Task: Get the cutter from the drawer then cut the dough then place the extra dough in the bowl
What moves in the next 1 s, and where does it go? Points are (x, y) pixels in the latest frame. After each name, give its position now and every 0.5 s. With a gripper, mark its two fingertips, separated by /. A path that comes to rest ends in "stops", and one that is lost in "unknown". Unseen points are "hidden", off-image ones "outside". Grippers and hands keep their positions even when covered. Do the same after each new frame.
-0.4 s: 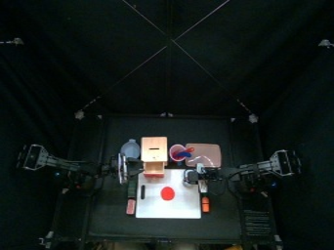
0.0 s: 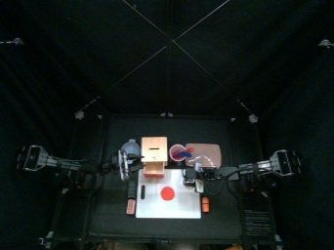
robot's left gripper: (141, 157)/(142, 169) (142, 139)/(146, 149) (148, 128)/(151, 133)
robot's right gripper: (185, 186)/(184, 176) (174, 189)/(173, 179) (161, 189)/(161, 188)

